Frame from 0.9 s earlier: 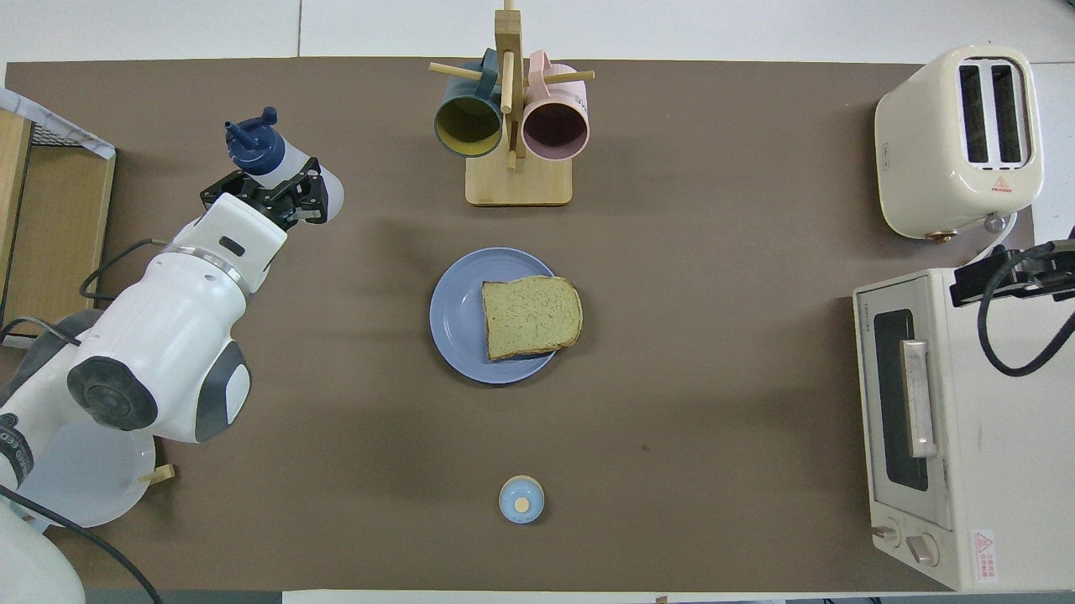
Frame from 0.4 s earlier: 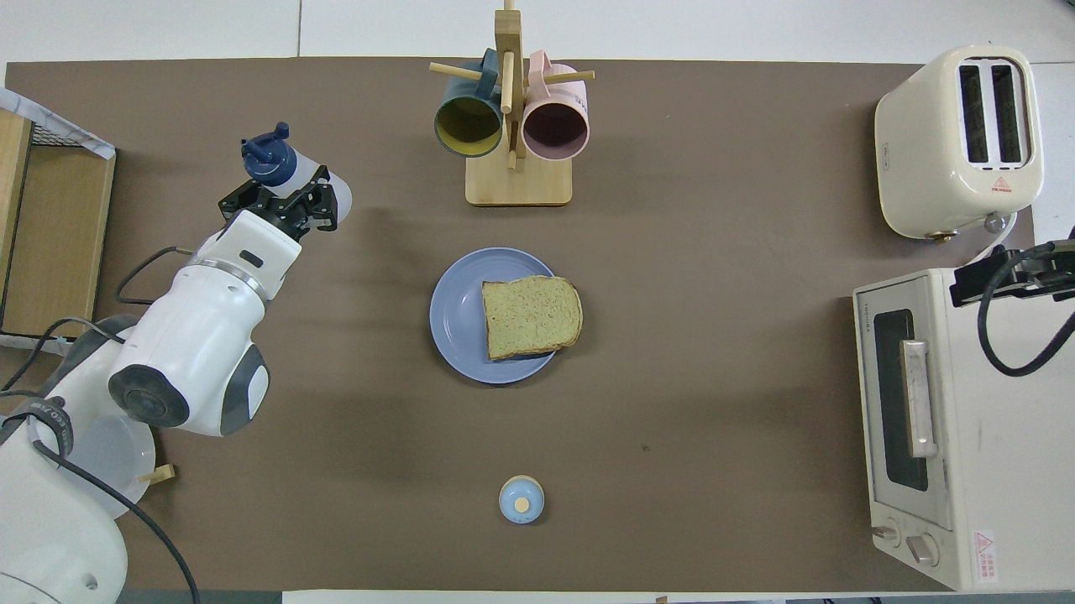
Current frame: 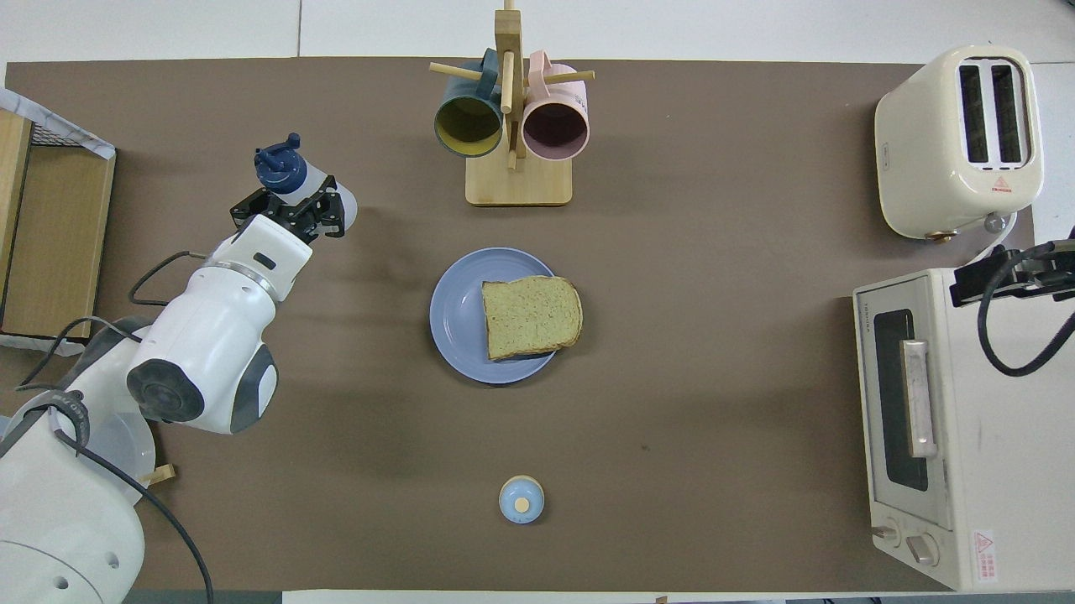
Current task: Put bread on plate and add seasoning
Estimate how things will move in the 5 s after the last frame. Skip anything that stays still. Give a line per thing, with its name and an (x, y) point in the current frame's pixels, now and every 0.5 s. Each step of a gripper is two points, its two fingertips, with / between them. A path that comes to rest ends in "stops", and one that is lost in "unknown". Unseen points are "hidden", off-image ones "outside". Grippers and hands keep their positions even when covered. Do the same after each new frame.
white seasoning bottle with blue cap: (307, 188) (320, 201) (323, 209) (324, 211) (324, 213) (327, 221) stops
robot's left gripper: (329, 178)/(301, 176) (340, 193)/(314, 191) (343, 201)/(317, 200) (346, 202)/(314, 200) (356, 209)/(298, 205) (363, 224)/(306, 219) (359, 237)/(301, 232) (349, 259)/(290, 255) (365, 273)/(303, 264) (387, 253)/(318, 245) (390, 234)/(313, 229)

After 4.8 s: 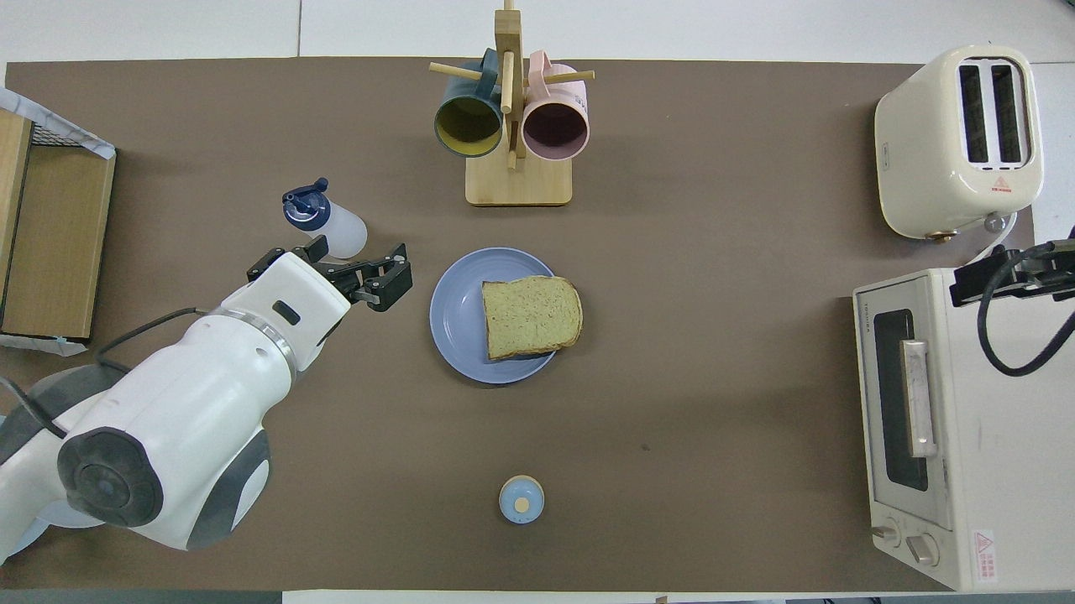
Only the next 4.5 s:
robot's left gripper: (397, 246)/(325, 240) (368, 226)/(285, 223) (313, 244)/(221, 246) (176, 261)/(77, 257) (75, 300)/outside (99, 334)/(6, 327) (113, 331)/(21, 329) (111, 284)/(19, 285) (119, 290)/(31, 293) (120, 291)/(29, 293)

